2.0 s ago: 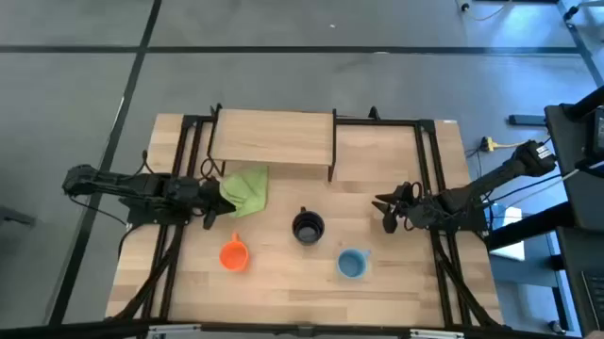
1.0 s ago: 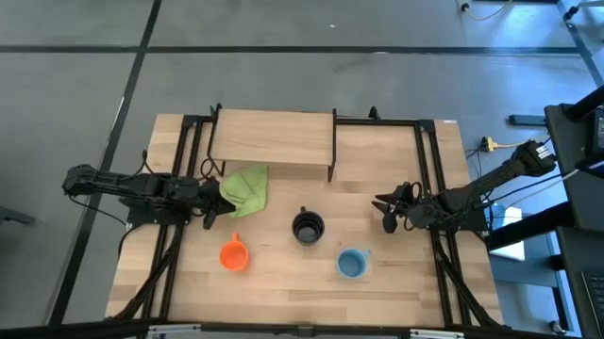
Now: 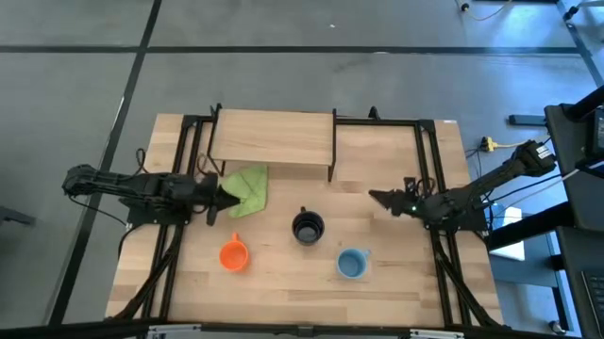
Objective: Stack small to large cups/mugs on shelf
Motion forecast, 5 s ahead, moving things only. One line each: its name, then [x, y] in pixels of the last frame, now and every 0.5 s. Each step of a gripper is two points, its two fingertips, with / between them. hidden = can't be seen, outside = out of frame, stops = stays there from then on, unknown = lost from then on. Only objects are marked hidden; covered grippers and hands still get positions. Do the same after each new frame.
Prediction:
black mug: [308, 227] [308, 227] [308, 227] [308, 227] [308, 227] [307, 226] [301, 224] [295, 221] [300, 176] [304, 131] [304, 131]
robot's left gripper: [241, 198]/[241, 200] [241, 187]/[241, 189] [225, 202]/[225, 204] [225, 203]/[225, 205] [225, 204]/[225, 206] [225, 203]/[225, 205] [226, 200]/[226, 202] [229, 199]/[229, 201] [235, 197]/[235, 198] [240, 199]/[240, 199] [243, 198]/[243, 198]
robot's right gripper: [369, 191]/[370, 191] [356, 162]/[360, 158] [329, 196]/[339, 189] [318, 214]/[329, 210] [314, 224]/[327, 221] [311, 230]/[324, 226] [320, 229]/[322, 228] [305, 215]/[307, 214] [312, 157]/[313, 156] [313, 125]/[315, 125] [315, 123]/[317, 122]

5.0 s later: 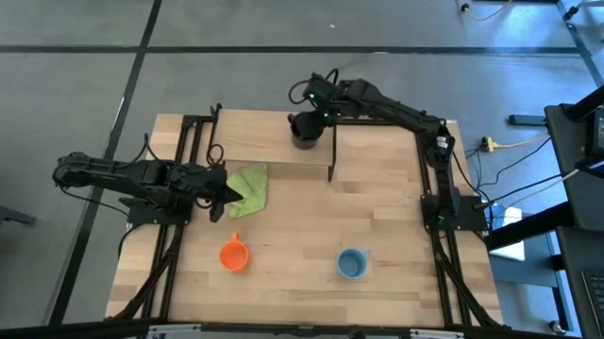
robot's left gripper: [243, 198]/[243, 198] [244, 195]/[244, 196] [242, 200]/[243, 201] [238, 217]/[237, 218] [236, 221]/[236, 222] stops
robot's right gripper: [315, 123]/[317, 122] [313, 114]/[319, 111] [324, 159]/[334, 153] [347, 236]/[358, 233] [360, 265]/[372, 263] [366, 274]/[378, 274] [360, 278]/[371, 278] [365, 270]/[377, 272] [360, 270]/[371, 271] [359, 268]/[369, 270] [364, 265]/[372, 265]

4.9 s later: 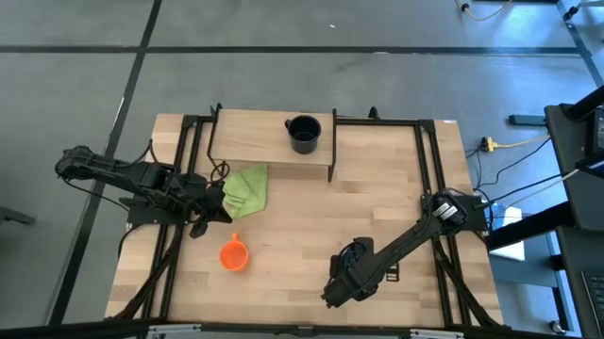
blue mug: [353, 261] [353, 261] [353, 261] [347, 254] [330, 239] [293, 205] [271, 169] [266, 144] [262, 144] [262, 137] [262, 133]
robot's left gripper: [232, 221]/[231, 222] [232, 221]/[232, 221] [232, 220]/[232, 221] [232, 220]/[232, 221] [233, 218]/[233, 219] [233, 213]/[233, 214] [238, 211]/[238, 212] [246, 207]/[246, 208] [239, 170]/[239, 171] [234, 150]/[234, 151] [229, 146]/[230, 147]
robot's right gripper: [362, 266]/[371, 267] [365, 264]/[373, 265] [365, 265]/[368, 266] [364, 264]/[367, 264] [337, 243]/[340, 243] [301, 206]/[303, 205] [279, 162]/[281, 161] [276, 140]/[278, 139] [272, 139]/[274, 138] [271, 132]/[273, 131] [264, 128]/[266, 127]

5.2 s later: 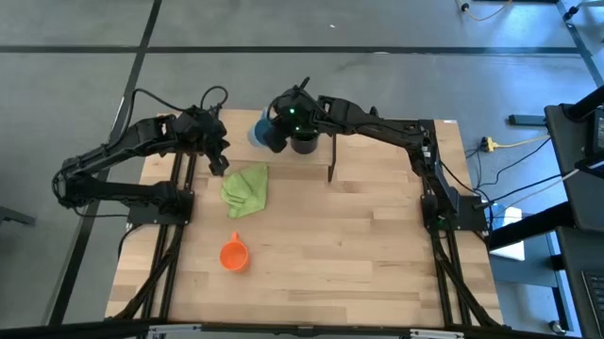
blue mug: [261, 131] [264, 147] [269, 180] [277, 202] [275, 209] [278, 215] [274, 215] stops
robot's left gripper: [229, 144]/[229, 145] [230, 144]/[230, 145] [229, 148]/[229, 148] [226, 156]/[226, 156] [225, 158]/[225, 158] [225, 159]/[225, 160] [227, 163]/[227, 163] [227, 163]/[227, 164] [237, 185]/[237, 186] [242, 204]/[242, 205] [254, 202]/[254, 202]
robot's right gripper: [270, 126]/[272, 124] [269, 133]/[271, 132] [283, 174]/[284, 173] [281, 197]/[283, 195] [285, 203]/[287, 201] [282, 207]/[284, 205] [280, 207]/[282, 205] [276, 207]/[281, 203] [277, 178]/[283, 173] [306, 177]/[312, 172] [311, 204]/[318, 201]

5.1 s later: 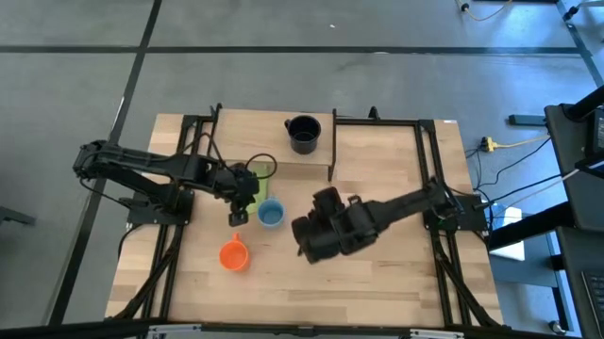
robot's left gripper: [255, 201]/[255, 202] [255, 206]/[255, 206] [261, 197]/[263, 199] [262, 197]/[264, 200] [263, 211]/[265, 214] [258, 187]/[260, 191] [256, 193]/[259, 197] [262, 202]/[264, 206] [257, 202]/[260, 206] [255, 203]/[258, 207] [262, 206]/[264, 210]
robot's right gripper: [311, 211]/[319, 208] [326, 246]/[334, 244] [340, 263]/[353, 260] [339, 262]/[353, 258] [336, 256]/[350, 252] [331, 244]/[345, 241] stops

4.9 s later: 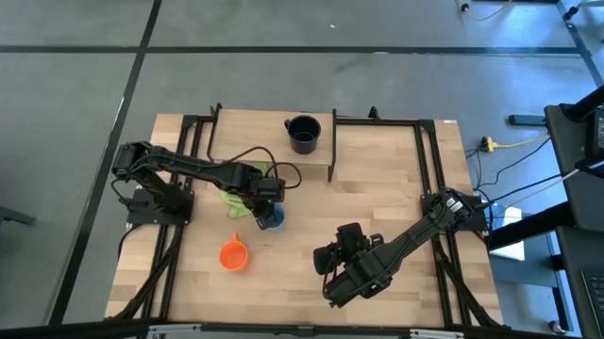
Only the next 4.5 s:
blue mug: [273, 217] [270, 217] [264, 217] [263, 201] [263, 181] [263, 148] [264, 126] stops
robot's left gripper: [262, 206]/[265, 210] [261, 205]/[264, 208] [257, 207]/[258, 210] [256, 211]/[256, 212] [257, 179]/[257, 180] [250, 136]/[251, 137] [258, 114]/[259, 115] [257, 116]/[257, 117] [259, 120]/[260, 121] [261, 122]/[261, 123]
robot's right gripper: [332, 245]/[346, 241] [332, 245]/[346, 242] [332, 245]/[346, 242] [332, 245]/[346, 241] [332, 244]/[345, 240] [331, 243]/[345, 239] [331, 242]/[345, 239] [325, 230]/[339, 227] [322, 210]/[336, 207] [323, 212]/[337, 209]

